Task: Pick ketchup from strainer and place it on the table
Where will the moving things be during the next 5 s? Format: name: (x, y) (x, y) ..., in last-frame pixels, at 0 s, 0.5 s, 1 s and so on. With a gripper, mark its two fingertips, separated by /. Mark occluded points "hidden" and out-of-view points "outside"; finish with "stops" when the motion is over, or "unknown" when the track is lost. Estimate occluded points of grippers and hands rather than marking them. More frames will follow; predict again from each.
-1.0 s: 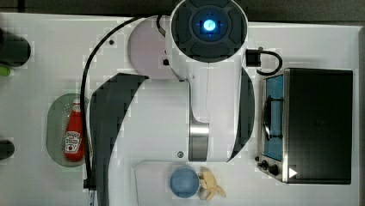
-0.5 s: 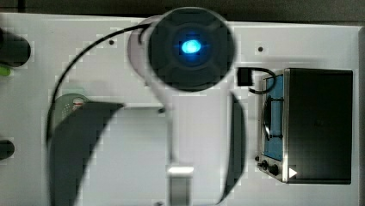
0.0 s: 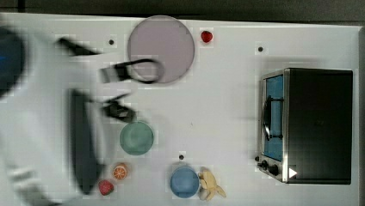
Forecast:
red ketchup bottle: hidden (75, 131) (75, 131) (75, 131) (75, 131) (75, 131) (79, 116) (86, 92) (93, 68) hidden hidden
gripper: (122, 113)/(85, 97) (54, 143)/(18, 142) (61, 145)/(30, 144) (69, 146)/(41, 145) (82, 152)/(57, 150) (86, 150)/(65, 148) (81, 148)/(63, 146) (60, 138)/(39, 134) (62, 106)/(37, 101) (161, 73)/(141, 64) (238, 99)/(221, 89)

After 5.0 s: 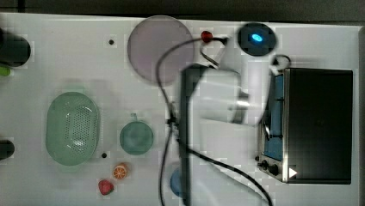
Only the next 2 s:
gripper: (235, 96)/(218, 86) (229, 122)/(213, 113) (203, 119)/(183, 111) (208, 103)/(184, 93) (226, 74)/(198, 54)

